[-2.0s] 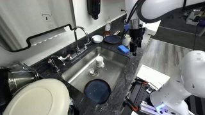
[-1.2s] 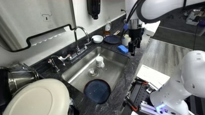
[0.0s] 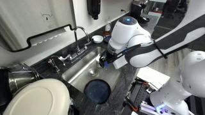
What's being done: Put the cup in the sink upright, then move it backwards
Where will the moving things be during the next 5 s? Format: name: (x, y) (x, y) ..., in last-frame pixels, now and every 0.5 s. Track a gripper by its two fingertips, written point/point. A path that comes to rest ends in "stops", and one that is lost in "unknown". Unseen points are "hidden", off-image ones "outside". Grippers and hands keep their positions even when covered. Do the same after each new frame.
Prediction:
white mug: (100, 62) (100, 62) (100, 62) (100, 62) (100, 62) (100, 62) (100, 62) (100, 62) (100, 61) (102, 58) hidden
gripper: (112, 61)/(102, 66) (114, 62)/(106, 67) (112, 62)/(104, 67) (108, 60)/(100, 65) (105, 62)/(98, 66) (105, 62)/(98, 66) (105, 65)/(99, 69) (103, 65)/(100, 67) (102, 65)/(101, 66) (107, 61)/(106, 62) (105, 58)/(105, 59)

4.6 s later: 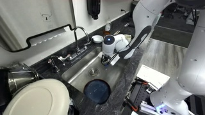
white mug: (102, 57) hidden hidden hidden hidden hidden (106, 64) stops
gripper: (107, 60)/(106, 61) (105, 58)/(104, 59) (109, 58)/(108, 59) (112, 62)/(112, 63) (111, 63)/(111, 65) (111, 61)/(112, 67) (110, 54)/(110, 62) (111, 49)/(110, 57) (110, 49)/(106, 57) (109, 49)/(104, 55) (108, 50)/(105, 56)

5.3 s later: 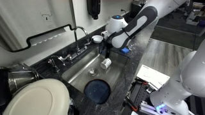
gripper: (107, 51)/(106, 58) (106, 51)/(106, 58) (104, 51)/(108, 57) (100, 51)/(106, 56) (110, 51)/(117, 54) (105, 50)/(111, 54) (102, 51)/(109, 56) (103, 53)/(110, 57) (105, 54)/(111, 59) (105, 57)/(112, 61) (105, 59)/(111, 63)

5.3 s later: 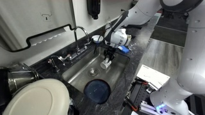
gripper: (105, 60)/(109, 62) (106, 58)/(107, 59) (106, 58)/(107, 59) (105, 56)/(107, 56) (103, 60)/(104, 61) (104, 61)/(105, 61) (104, 62)/(106, 62) (101, 62)/(104, 63) (100, 63)/(107, 65) (100, 59)/(108, 62) (99, 55)/(107, 58)

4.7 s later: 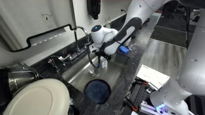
gripper: (100, 58)/(108, 61) (100, 52)/(108, 55) (105, 48)/(113, 51) (107, 46)/(115, 49) (107, 46)/(115, 50) (107, 48)/(115, 51) (106, 51)/(112, 53) (106, 53)/(108, 54) (109, 54)/(109, 54) (111, 57)/(111, 57) (107, 60)/(107, 60)

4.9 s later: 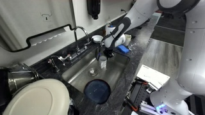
white mug: (103, 62) (100, 62) (98, 62) stops
gripper: (108, 59)/(108, 59) (104, 61)/(104, 62) (102, 62)/(102, 62) (101, 61)/(101, 62) (101, 59)/(101, 59) (105, 55)/(105, 55) (104, 56)/(104, 56) (100, 57)/(100, 57) (98, 59)/(98, 59) (96, 55)/(96, 55) (101, 51)/(101, 51)

